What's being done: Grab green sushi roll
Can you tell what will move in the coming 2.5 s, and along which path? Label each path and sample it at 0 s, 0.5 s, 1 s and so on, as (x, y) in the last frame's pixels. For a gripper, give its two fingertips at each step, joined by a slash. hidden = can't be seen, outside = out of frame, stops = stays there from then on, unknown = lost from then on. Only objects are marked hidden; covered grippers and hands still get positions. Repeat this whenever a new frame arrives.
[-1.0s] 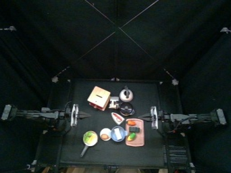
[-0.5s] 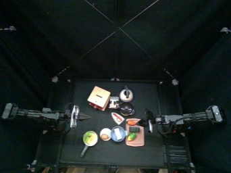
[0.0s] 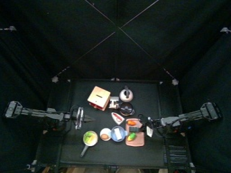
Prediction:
right gripper: (135, 124)/(138, 132) (132, 123)/(134, 134) (132, 124)/(132, 134) (132, 126)/(132, 133) (132, 127)/(132, 132) (132, 126)/(132, 131)

